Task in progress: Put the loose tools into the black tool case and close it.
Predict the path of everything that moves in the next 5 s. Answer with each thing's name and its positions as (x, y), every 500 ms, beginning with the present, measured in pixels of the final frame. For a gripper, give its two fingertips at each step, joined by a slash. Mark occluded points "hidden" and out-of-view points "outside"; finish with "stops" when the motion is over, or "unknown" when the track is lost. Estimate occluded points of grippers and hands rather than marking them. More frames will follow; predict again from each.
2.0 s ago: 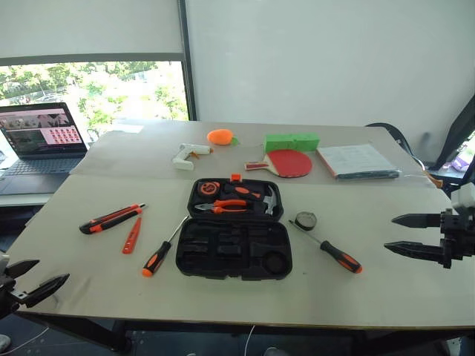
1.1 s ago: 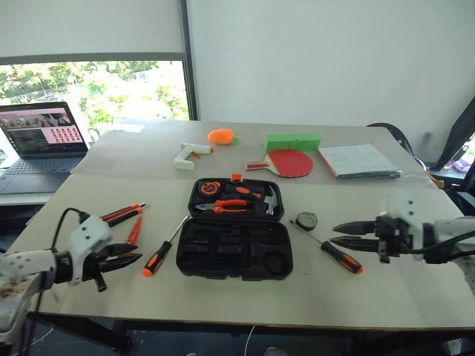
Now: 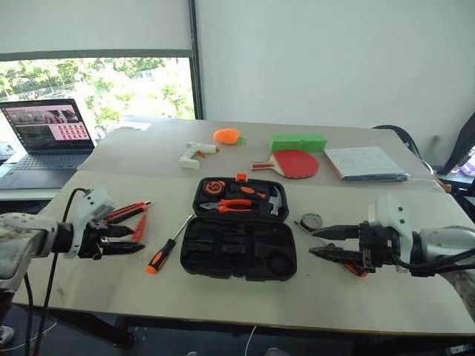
black and orange flathead screwdriver: (167, 248) (168, 248) (187, 224) (210, 195) (239, 212) (239, 224) (235, 222) stops
orange and black utility knife: (118, 215) (119, 214) (124, 213) (129, 211) (121, 213) (121, 213) (122, 213) (123, 212) (123, 212) (125, 211) (127, 211)
black tool case: (239, 231) (240, 231) (244, 230) (249, 230) (244, 230) stops
left gripper: (135, 231)/(145, 246) (154, 251)/(171, 266) (177, 226)/(187, 238) (201, 195)/(202, 206) (228, 208)/(224, 217) (229, 220)/(226, 227) (224, 218)/(220, 225) (228, 208)/(222, 216) (233, 212)/(228, 216) (235, 220)/(232, 222) (244, 216)/(241, 219)
right gripper: (311, 234)/(309, 250) (301, 217)/(294, 256) (300, 220)/(292, 259) (302, 221)/(293, 260) (309, 228)/(298, 264) (315, 229)/(301, 264) (314, 229)/(301, 264) (311, 230)/(297, 263) (310, 232)/(295, 265) (310, 234)/(295, 266) (324, 235)/(305, 264)

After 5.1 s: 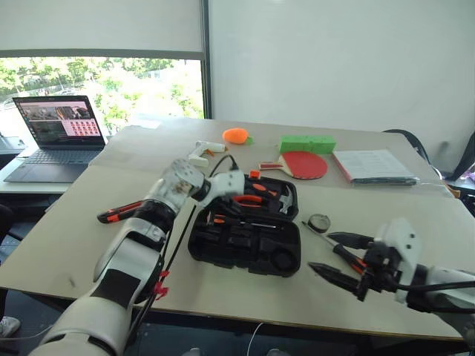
black and orange Phillips screwdriver: (343, 254) (337, 251) (337, 251) (339, 244) (313, 221) (264, 226) (261, 232) stops
left gripper: (246, 216)/(243, 219) (252, 170)/(246, 198) (252, 170)/(248, 202) (245, 169)/(241, 202) (228, 169)/(225, 201) (221, 171)/(220, 203) (224, 172)/(223, 204) (225, 173)/(224, 205) (225, 172)/(224, 204) (224, 175)/(222, 208) (202, 184)/(200, 216)
right gripper: (327, 235)/(307, 263) (408, 252)/(384, 272) (376, 253)/(362, 267) (355, 249)/(351, 258) (332, 223)/(328, 234) (281, 223)/(280, 233) (278, 227)/(277, 239) (270, 220)/(270, 236) (260, 227)/(260, 230) (259, 229)/(259, 232) (260, 226)/(259, 235)

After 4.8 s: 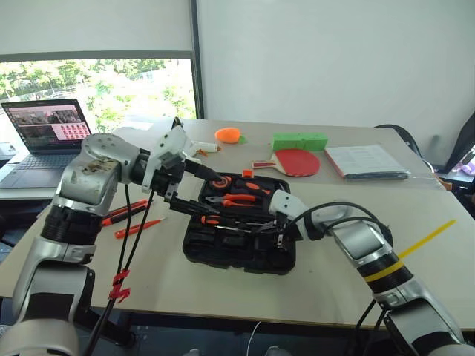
orange voltage tester pen: (137, 228) (140, 227) (143, 225) (139, 226) (139, 227) (170, 211) (215, 204) (222, 230) (218, 232) stops
left gripper: (223, 180)/(219, 214) (171, 189)/(171, 220) (119, 198)/(122, 226) (130, 209)/(133, 235) (140, 220)/(141, 234) (168, 207)/(168, 216) (212, 200)/(210, 209) (219, 226)/(216, 234) (216, 229)/(213, 237) stops
right gripper: (257, 230)/(257, 233) (266, 220)/(263, 239) (274, 210)/(270, 245) (275, 212)/(266, 249) (275, 213)/(264, 249) (284, 222)/(273, 257) (292, 233)/(280, 266) (291, 234)/(277, 266) (292, 231)/(276, 262) (291, 229)/(274, 260) (289, 229)/(273, 260)

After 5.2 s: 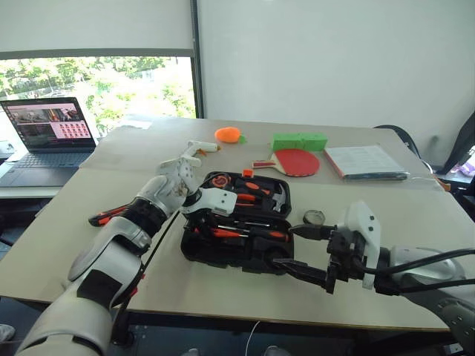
left gripper: (217, 227)/(211, 238) (226, 197)/(202, 231) (218, 222)/(215, 225) (217, 225)/(214, 228) (213, 225)/(209, 228) (217, 217)/(214, 219) (221, 225)/(217, 227) stops

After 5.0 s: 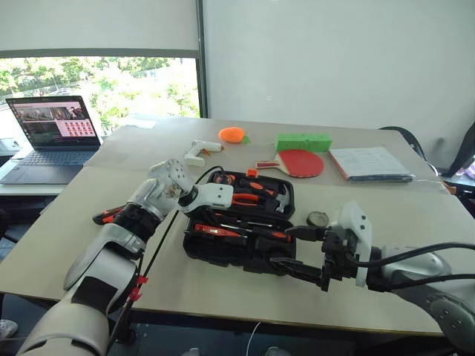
orange and black utility knife: (124, 211) (124, 211) (125, 211) (124, 211) (122, 212) (128, 208) (131, 209) (133, 210) (205, 189) (232, 249) (231, 248)
left gripper: (220, 225)/(217, 228) (221, 226)/(218, 228) (220, 227)/(216, 229) (204, 223)/(202, 228) (140, 203)/(145, 222) (122, 198)/(131, 221) (125, 202)/(133, 220) (129, 207)/(135, 219) (198, 183)/(198, 199) (222, 242)/(217, 255) (220, 241)/(216, 254)
right gripper: (284, 231)/(269, 259) (284, 232)/(269, 260) (284, 232)/(269, 261) (283, 230)/(269, 259) (279, 219)/(268, 252) (272, 216)/(263, 250) (274, 218)/(263, 252) (275, 220)/(263, 254) (287, 241)/(277, 275) (295, 246)/(283, 282) (294, 240)/(279, 274)

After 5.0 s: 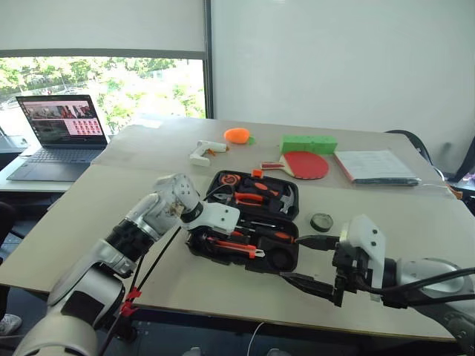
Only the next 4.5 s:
black tape roll: (321, 222) (321, 222) (320, 221) (321, 222) (321, 223) (318, 220) (318, 220) (314, 222) (292, 232) (281, 254)
left gripper: (220, 241)/(216, 254) (224, 237)/(219, 250) (226, 239)/(221, 249) (224, 249)/(221, 252) (225, 249)/(221, 252) (223, 179)/(218, 199) (214, 186)/(212, 219) (217, 187)/(216, 221) (220, 192)/(219, 226) (220, 194)/(219, 228)
right gripper: (294, 240)/(279, 274) (292, 240)/(277, 273) (291, 240)/(275, 273) (290, 241)/(276, 274) (289, 243)/(276, 277) (345, 222)/(328, 248) (324, 213)/(315, 232) (313, 218)/(307, 229) (292, 231)/(284, 243) (281, 251)/(275, 263)

